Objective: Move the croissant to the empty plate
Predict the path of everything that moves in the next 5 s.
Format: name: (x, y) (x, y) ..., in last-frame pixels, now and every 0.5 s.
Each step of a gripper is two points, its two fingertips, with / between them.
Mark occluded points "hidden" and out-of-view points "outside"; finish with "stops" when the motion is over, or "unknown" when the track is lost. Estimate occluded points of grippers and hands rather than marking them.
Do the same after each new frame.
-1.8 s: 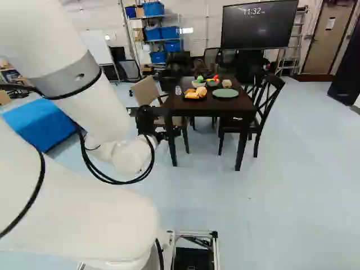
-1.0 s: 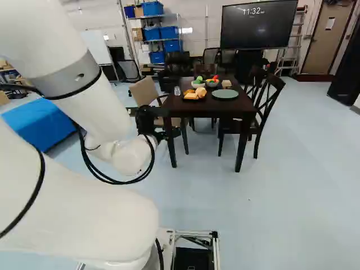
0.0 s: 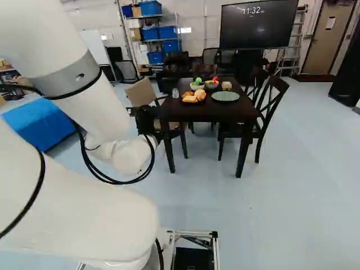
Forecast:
golden croissant: (188, 95) (187, 96) (186, 98) (185, 100) (184, 101) (183, 103) (182, 105) (181, 107) (180, 110) (179, 112) (178, 114)

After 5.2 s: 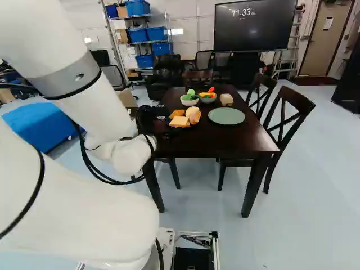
black two-finger gripper: (157, 128)/(179, 130) (157, 128)/(179, 130) (157, 128)/(179, 130) (157, 128)/(179, 130) (157, 125)/(179, 127) (158, 117)/(179, 119) (158, 110)/(179, 112) (158, 106)/(178, 107) (158, 105)/(178, 106) (159, 105)/(178, 107) (161, 106)/(180, 107)

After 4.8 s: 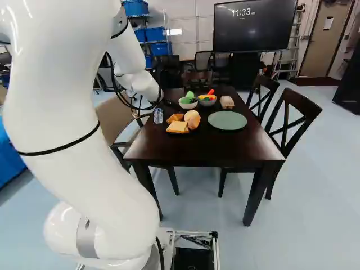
black two-finger gripper: (160, 106)/(179, 107) (162, 107)/(182, 108) (165, 108)/(185, 108) (167, 109)/(187, 109) (167, 111)/(187, 110) (167, 111)/(187, 111) (167, 114)/(187, 113) (168, 116)/(186, 115) (169, 116)/(183, 116) (171, 116)/(181, 116) (171, 116)/(180, 116)

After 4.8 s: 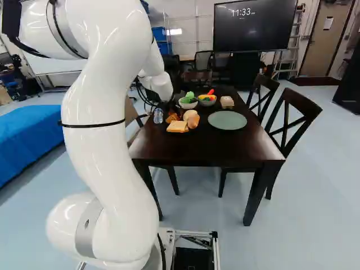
golden croissant: (174, 118) (174, 118) (173, 118) (173, 115) (172, 111) (175, 106) (182, 102) (189, 98) (198, 97) (207, 97) (215, 97)
black two-finger gripper: (171, 116)/(180, 116) (171, 116)/(180, 116) (171, 116)/(180, 116) (171, 113)/(179, 113) (170, 108)/(178, 108) (173, 103)/(181, 103) (180, 99)/(189, 99) (188, 95)/(197, 95) (197, 93)/(205, 94) (206, 94)/(215, 94) (215, 94)/(224, 95)

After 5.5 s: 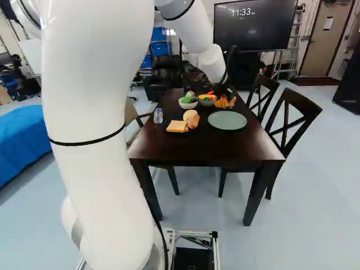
golden croissant: (223, 103) (223, 109) (224, 113) (224, 117) (224, 120) stops
black two-finger gripper: (222, 100)/(231, 101) (221, 106)/(231, 106) (222, 110)/(231, 111) (220, 113)/(234, 115) (219, 116)/(237, 118) (218, 115)/(237, 117) (218, 112)/(237, 114) (218, 109)/(237, 111) (216, 110)/(234, 113) (212, 111)/(231, 116) (207, 111)/(225, 119)

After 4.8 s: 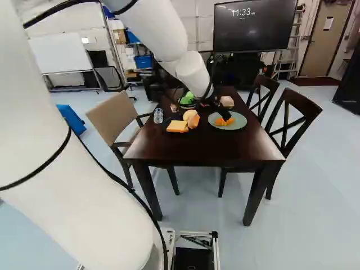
black two-finger gripper: (210, 111)/(228, 118) (202, 111)/(219, 119) (193, 111)/(209, 118) (183, 111)/(199, 118) (174, 111)/(190, 116) (171, 112)/(187, 116) (171, 114)/(188, 118) (171, 116)/(188, 120) (170, 119)/(187, 123) (166, 123)/(186, 127) (162, 127)/(183, 129)

